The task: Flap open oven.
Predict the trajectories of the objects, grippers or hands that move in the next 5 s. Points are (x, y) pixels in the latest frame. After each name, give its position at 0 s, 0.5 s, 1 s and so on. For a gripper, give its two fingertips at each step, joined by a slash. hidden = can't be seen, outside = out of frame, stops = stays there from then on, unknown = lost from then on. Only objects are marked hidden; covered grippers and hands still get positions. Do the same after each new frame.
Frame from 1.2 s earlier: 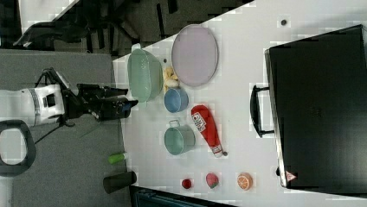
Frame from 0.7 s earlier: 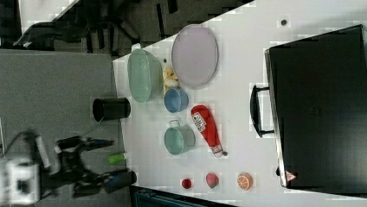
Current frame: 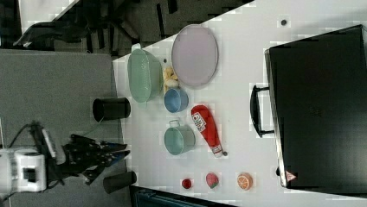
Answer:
oven door with black handle: (271, 113) (271, 113) (271, 113) (271, 113) (271, 113) (271, 113) (271, 113) (269, 112) (265, 111) (261, 109) (260, 108)
black robot gripper: (127, 146)/(130, 152) (144, 134)/(148, 139) (174, 128)/(178, 132) (205, 125)/(210, 128) (232, 119)/(236, 122) (254, 115)/(258, 117) (262, 115)/(266, 117) (261, 115)/(265, 116) (254, 114)/(257, 115) (247, 114)/(250, 115) (245, 116)/(248, 116)

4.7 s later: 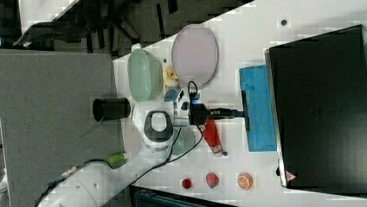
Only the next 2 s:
black robot gripper: (244, 114)/(247, 114) (246, 117)/(249, 118) (242, 112)/(245, 112) (209, 103)/(213, 105) (181, 97)/(185, 100)

